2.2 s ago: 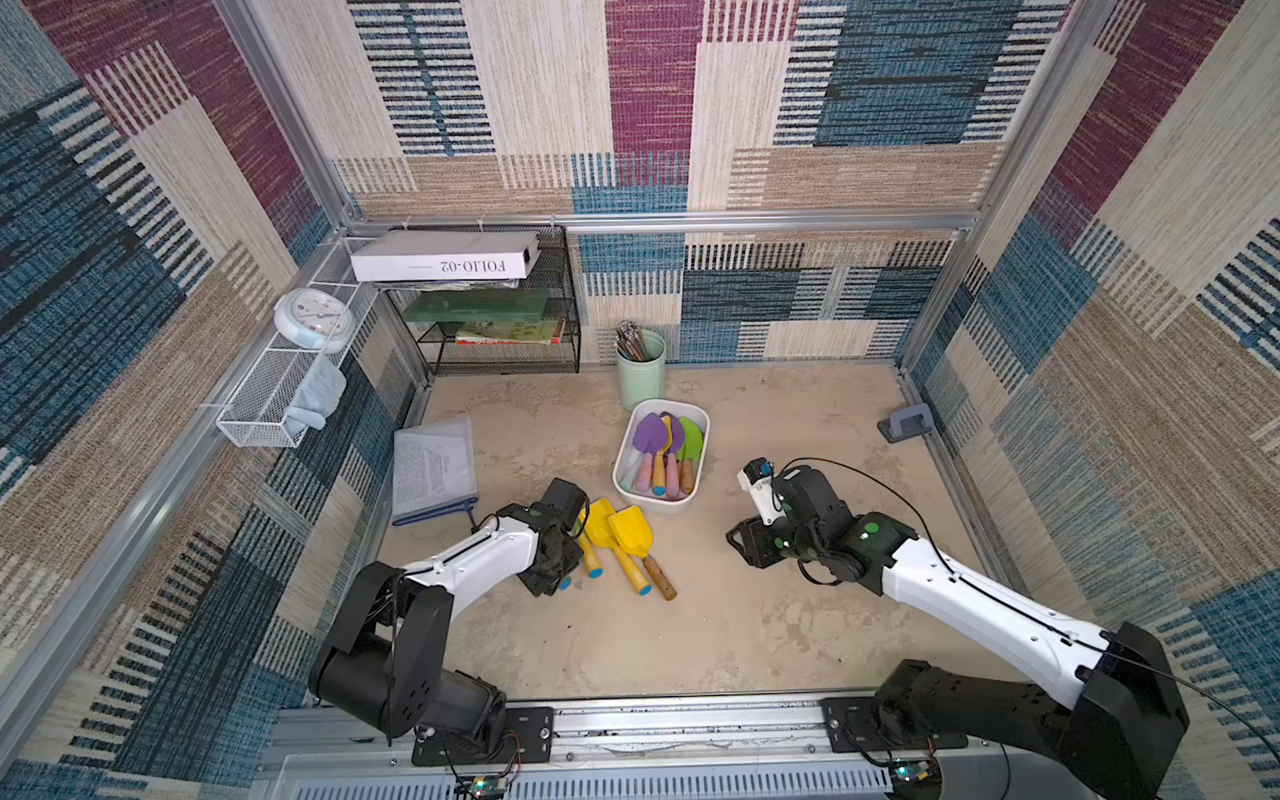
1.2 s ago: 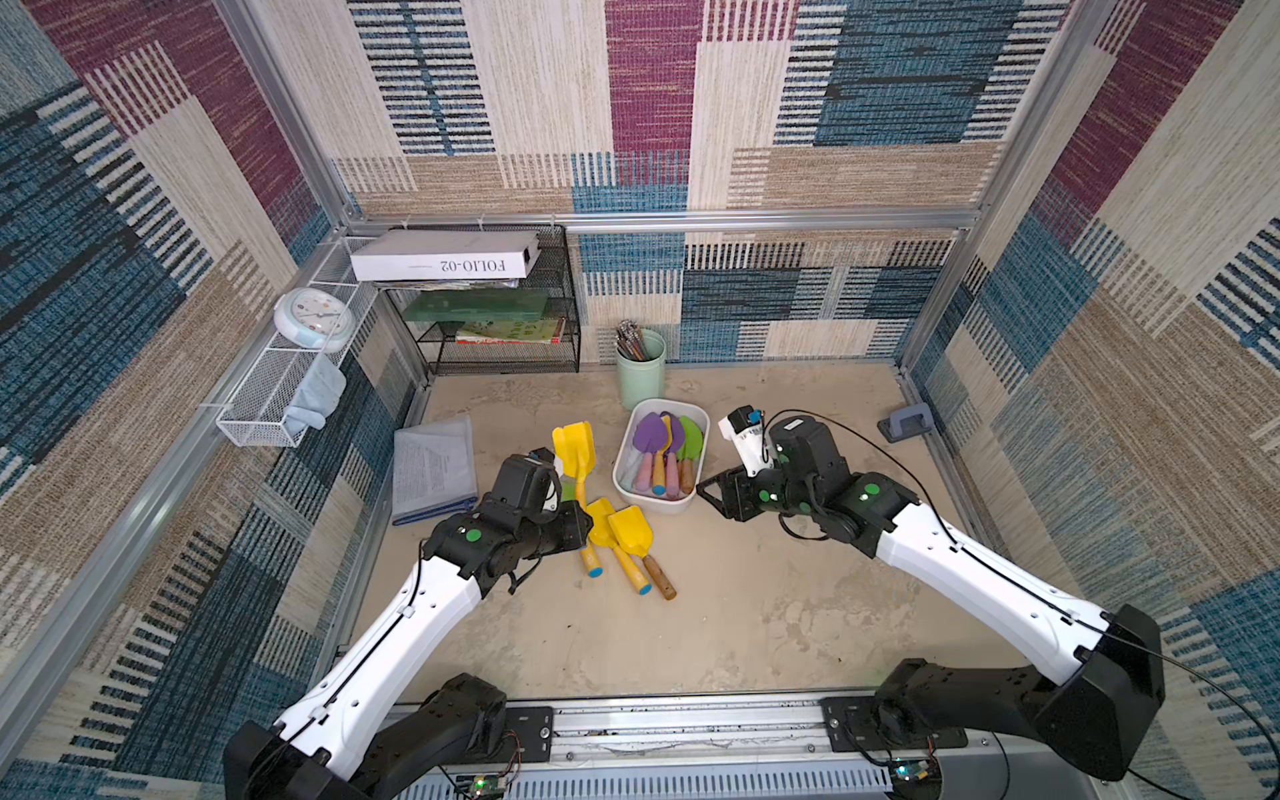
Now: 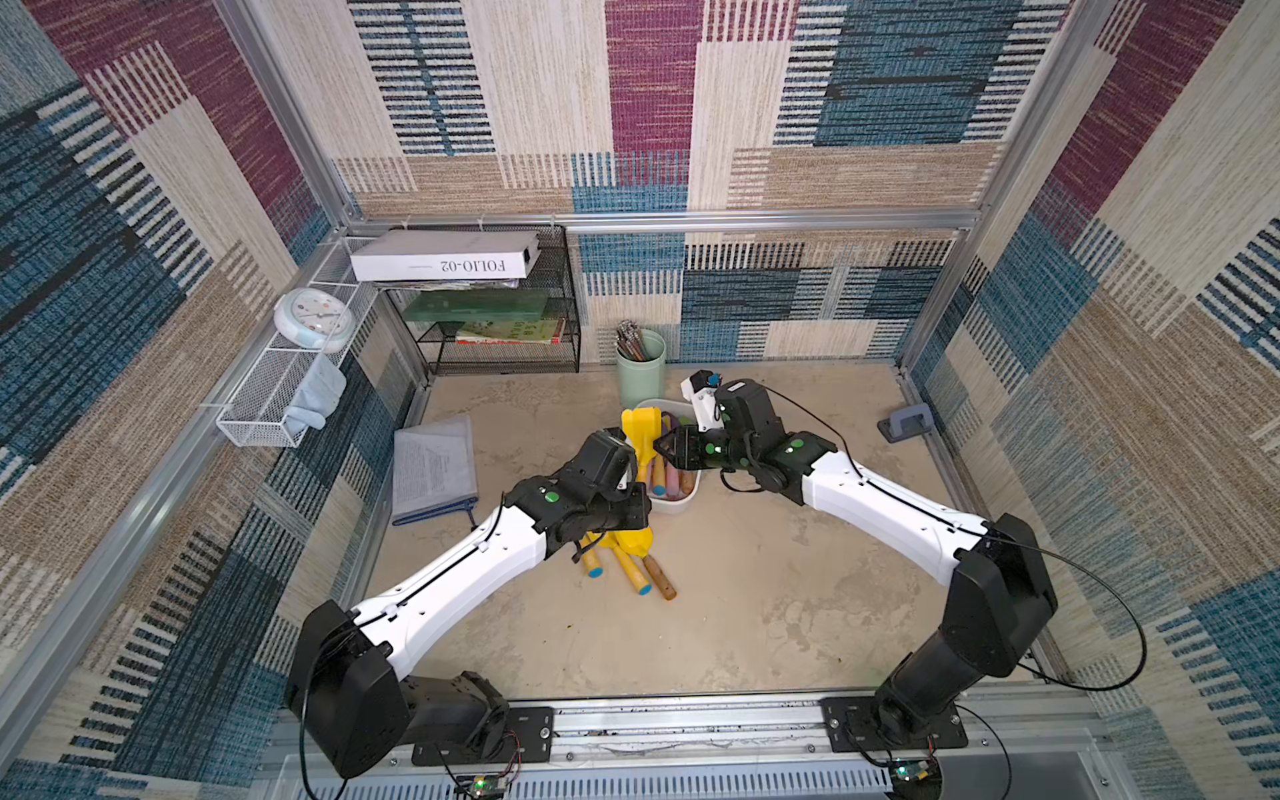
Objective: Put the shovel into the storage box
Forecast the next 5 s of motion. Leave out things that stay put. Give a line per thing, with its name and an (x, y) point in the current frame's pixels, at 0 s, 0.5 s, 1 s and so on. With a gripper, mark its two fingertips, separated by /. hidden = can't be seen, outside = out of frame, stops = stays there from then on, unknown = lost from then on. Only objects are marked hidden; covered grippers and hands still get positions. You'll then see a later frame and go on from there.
robot's left gripper: (636, 507)/(648, 506) (639, 506)/(651, 505) (638, 506)/(655, 505) (627, 504)/(673, 501) (595, 520)/(646, 517) (591, 525)/(641, 520) (592, 527)/(642, 521) (590, 539)/(639, 530) (574, 555)/(624, 543) (570, 572)/(617, 555) (571, 576)/(608, 562)
robot's right gripper: (654, 444)/(668, 444) (651, 441)/(659, 441) (652, 440)/(653, 440) (654, 426)/(656, 427) (658, 419)/(659, 419) (660, 429)/(662, 429) (665, 435)/(666, 435) (664, 432)/(676, 434) (680, 423)/(694, 425) (702, 438)/(716, 441) (699, 445)/(713, 447)

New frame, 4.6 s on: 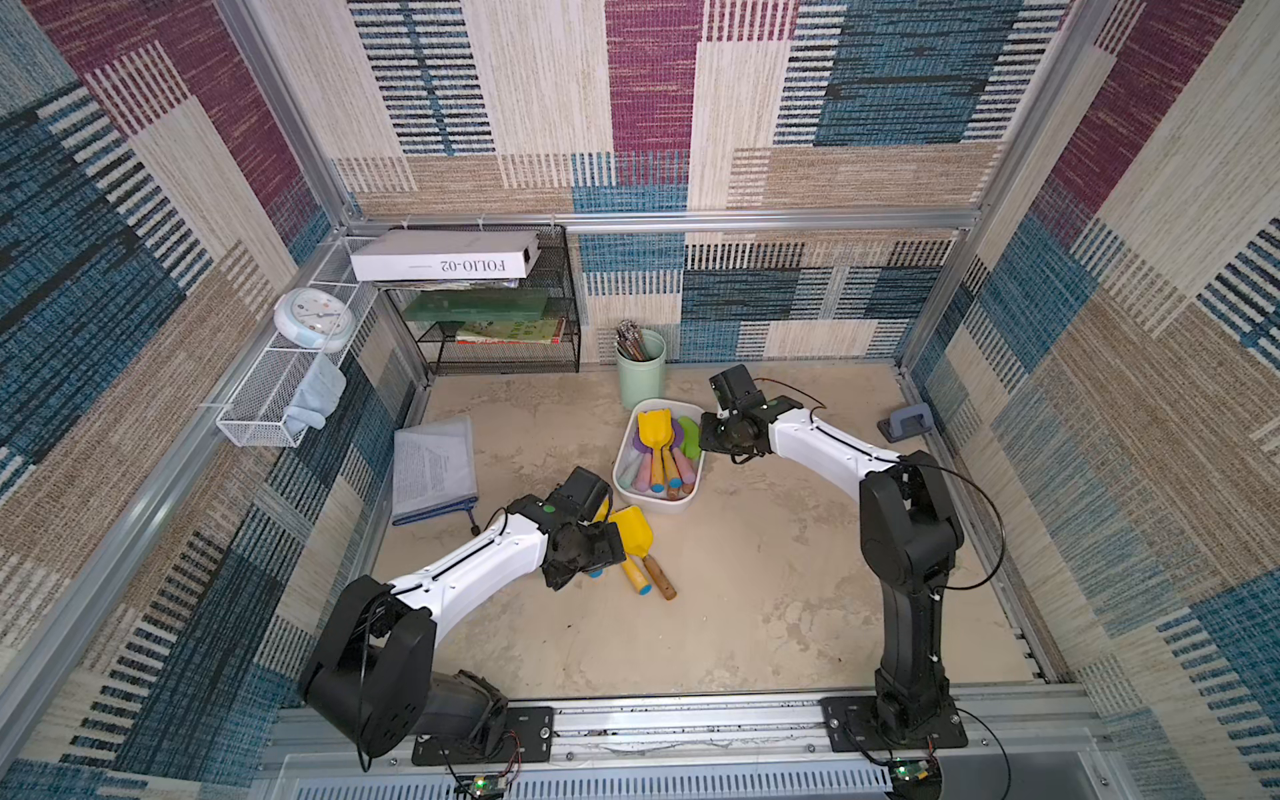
yellow shovel with blue-tipped yellow handle: (658, 444) (658, 444) (658, 445) (661, 449) (680, 450) (688, 450) stops
green shovel with yellow handle: (578, 534) (577, 534) (574, 532) (573, 531) (566, 522) (564, 506) (585, 484) (623, 456) (654, 431) (670, 425) (679, 419)
white storage box: (660, 456) (660, 456) (661, 456) (671, 459) (690, 460) (700, 460) stops
robot's left gripper: (571, 572)/(617, 555) (573, 576)/(607, 563) (585, 573)/(598, 568) (584, 572)/(597, 568) (572, 572)/(585, 567) (564, 567)/(578, 563) (569, 559)/(583, 557) (604, 527)/(618, 528) (635, 500)/(649, 501) (660, 496)/(674, 498) (661, 496)/(689, 499)
robot's right gripper: (701, 439)/(716, 441) (698, 447)/(712, 449) (698, 448)/(704, 449) (704, 447)/(706, 447) (730, 449)/(732, 449) (736, 447)/(739, 447) (733, 438)/(742, 438) (728, 423)/(748, 422) (694, 417)/(707, 418) (686, 415)/(694, 416) (689, 416)/(689, 416)

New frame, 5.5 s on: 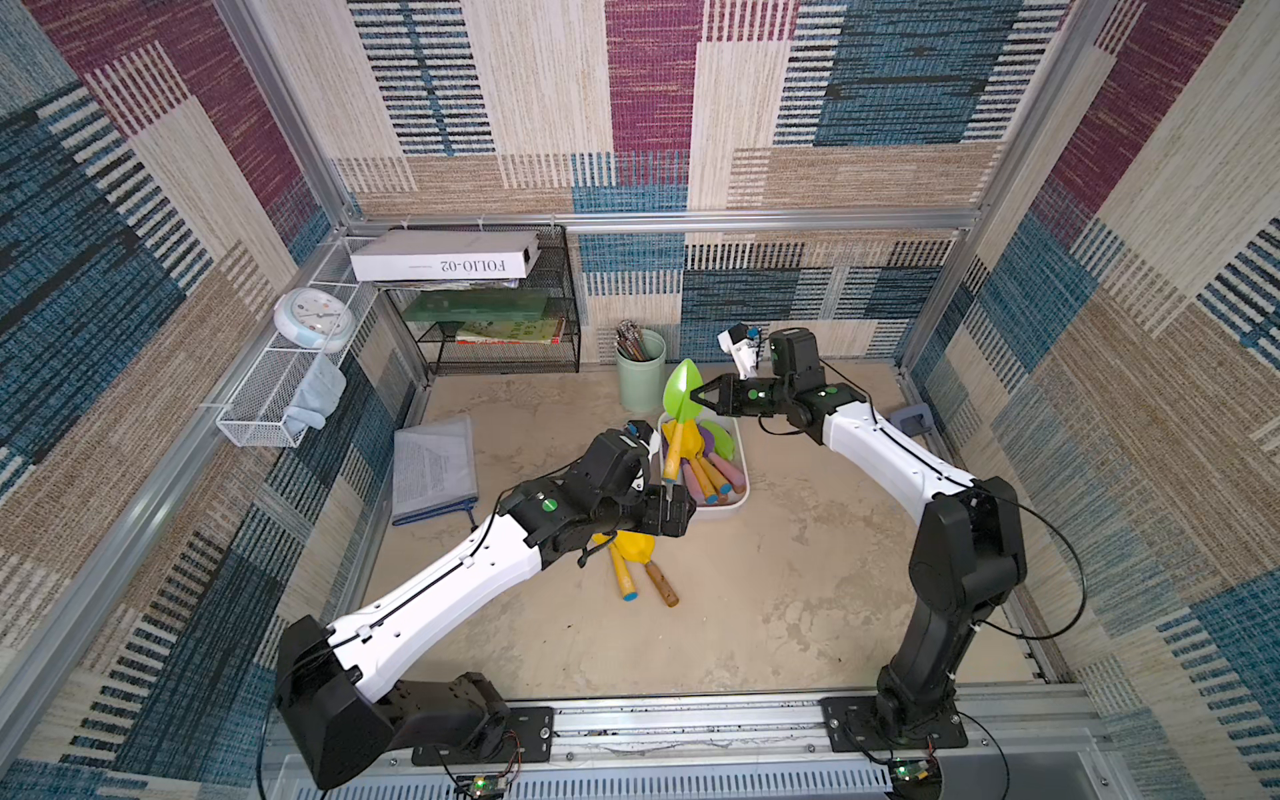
green shovel with yellow handle: (680, 408) (682, 426) (682, 440) (681, 447) stops
yellow shovel with wooden handle: (642, 554) (642, 554) (642, 554) (642, 554) (642, 554) (642, 554) (642, 554) (644, 553) (646, 548) (649, 528) (661, 498)
robot's left gripper: (641, 500)/(694, 507) (614, 513)/(668, 521) (613, 519)/(667, 526) (613, 527)/(667, 530) (618, 539)/(670, 539) (636, 573)/(683, 563) (644, 594)/(691, 580) (654, 598)/(680, 590) (660, 598)/(671, 594) (654, 583)/(666, 579) (673, 547)/(686, 545)
robot's right gripper: (692, 394)/(692, 395) (692, 410)/(692, 410) (689, 425)/(689, 426) (688, 435)/(693, 436) (691, 425)/(701, 426) (713, 419)/(726, 418) (724, 434)/(737, 433) (726, 448)/(735, 447) (727, 447)/(736, 446) (724, 446)/(734, 445) (698, 447)/(710, 446)

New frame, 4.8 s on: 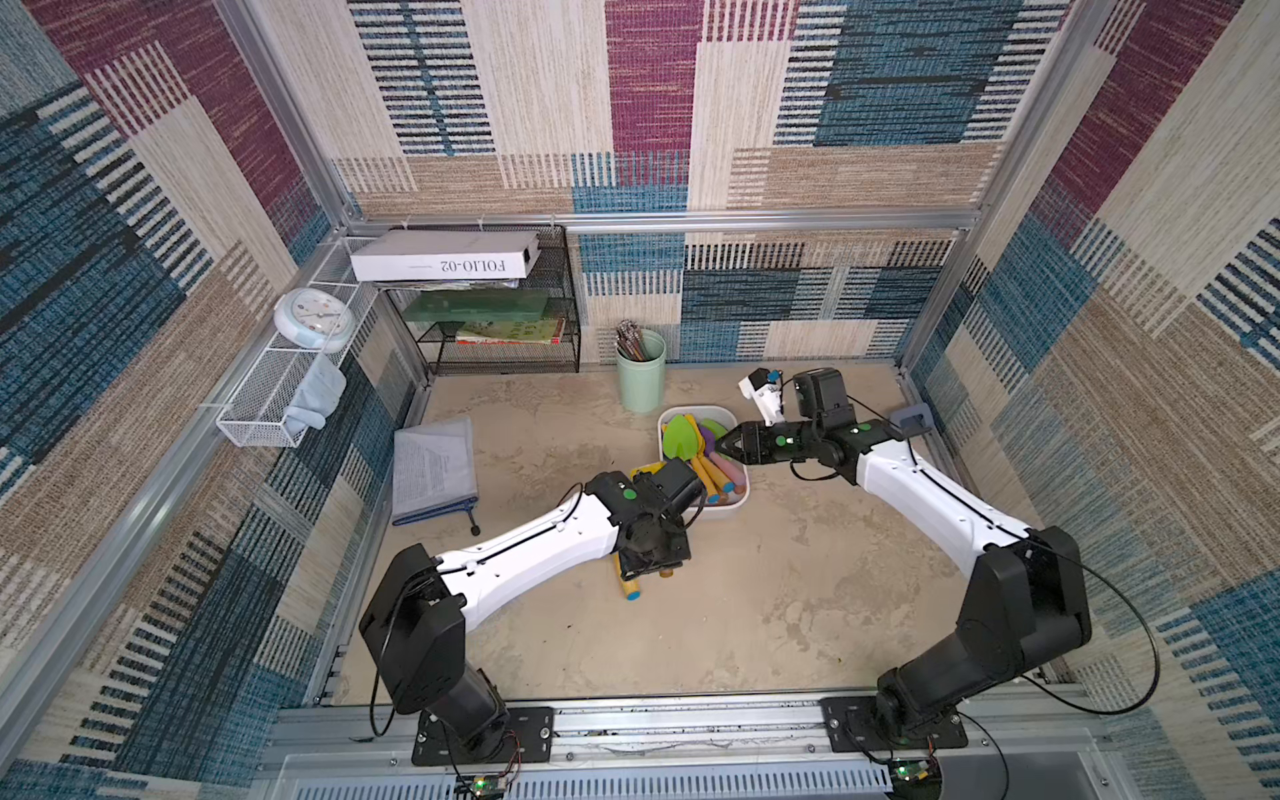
yellow shovel with wooden handle: (654, 508) (671, 482) (678, 467) (678, 466) (684, 455) (694, 438) (700, 443) (700, 454) stops
robot's left gripper: (660, 563)/(673, 560) (676, 537)/(689, 536) (678, 524)/(691, 523) (681, 523)/(694, 522) (668, 517)/(719, 512) (645, 517)/(701, 514) (638, 514)/(691, 510) (636, 518)/(688, 514) (625, 532)/(679, 526) (597, 570)/(651, 560) (606, 591)/(645, 580)
robot's right gripper: (714, 445)/(726, 444) (687, 447)/(700, 446) (683, 451)/(693, 450) (688, 447)/(690, 447) (685, 435)/(687, 435) (704, 415)/(705, 415) (706, 425)/(707, 425) (705, 437)/(706, 437) (706, 432)/(716, 431) (724, 423)/(736, 422) (731, 443)/(743, 443)

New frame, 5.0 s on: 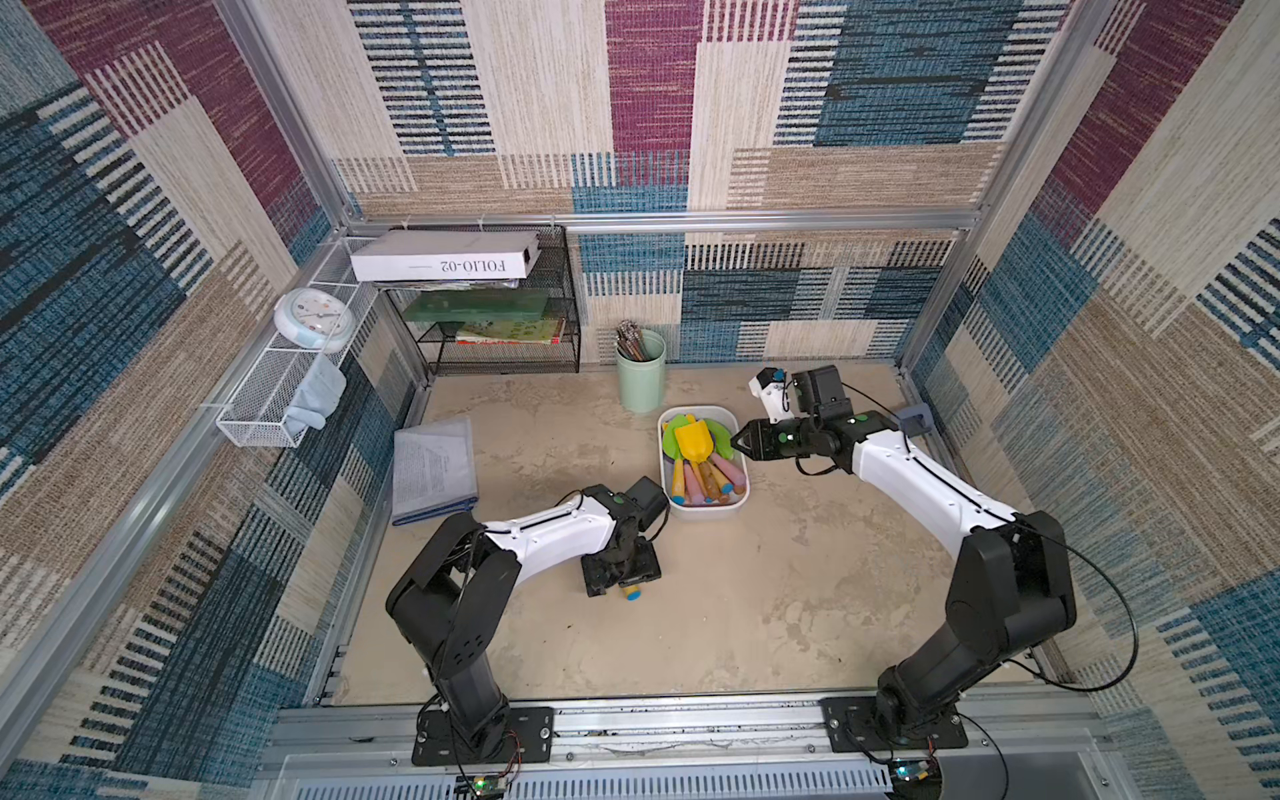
yellow shovel with blue-tipped yellow handle: (612, 546) (614, 544) (635, 511) (672, 474) (680, 468) (680, 466) (680, 456) stops
robot's left gripper: (605, 591)/(646, 579) (616, 591)/(628, 588) (639, 556)/(652, 553) (659, 532)/(672, 531) (667, 527)/(681, 526) (668, 524)/(681, 523) (652, 523)/(707, 519) (645, 528)/(698, 530) stops
robot's right gripper: (731, 442)/(743, 441) (732, 448)/(743, 447) (720, 445)/(732, 444) (688, 447)/(702, 447) (675, 453)/(688, 453) (679, 454)/(679, 454) (674, 439)/(675, 439) (688, 420)/(690, 420) (691, 428)/(691, 428) (691, 437)/(692, 437) (691, 441)/(697, 442)

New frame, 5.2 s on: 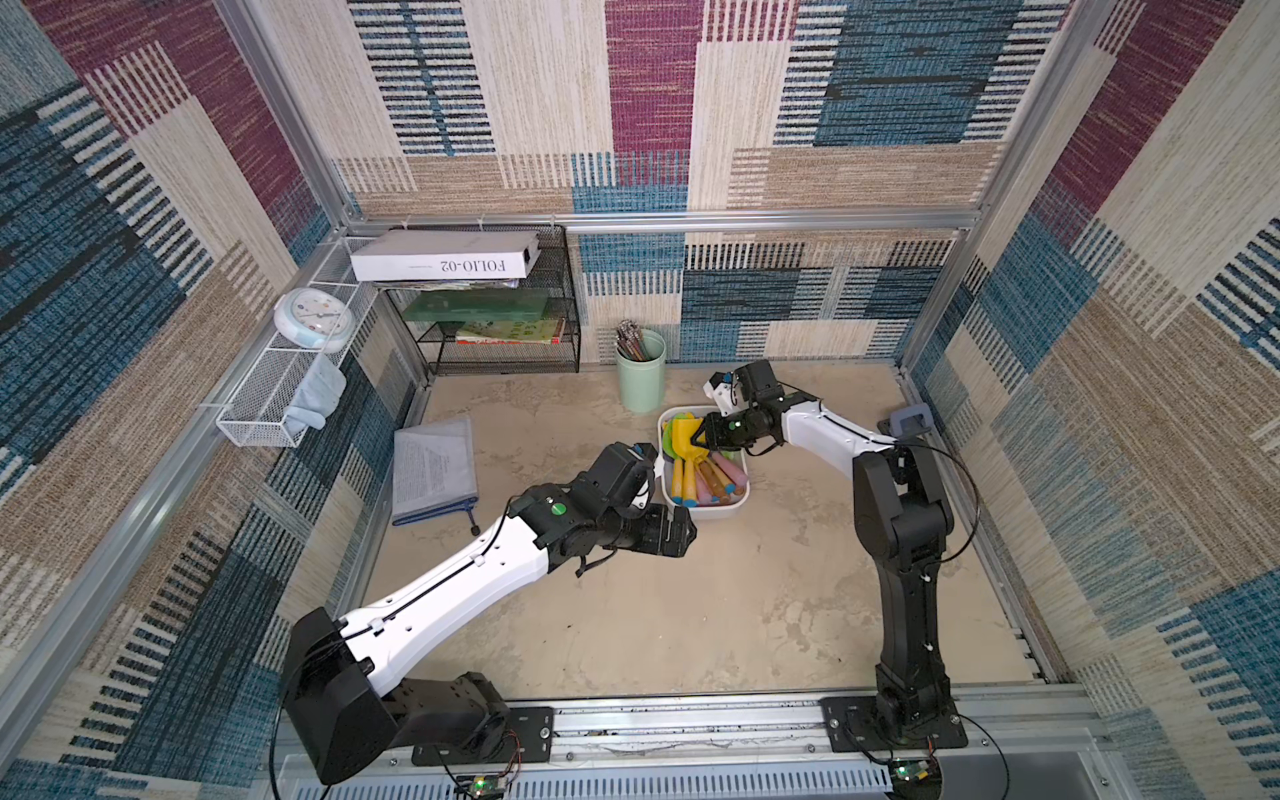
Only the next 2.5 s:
robot's left gripper: (642, 528)/(694, 534) (593, 484)/(649, 489) (492, 471)/(556, 473) (468, 513)/(522, 509) (481, 481)/(530, 478) (491, 479)/(539, 479)
robot's right gripper: (691, 441)/(700, 441) (701, 427)/(719, 427) (766, 441)/(789, 440) (817, 463)/(843, 462) (831, 485)/(857, 484) (855, 463)/(887, 466)

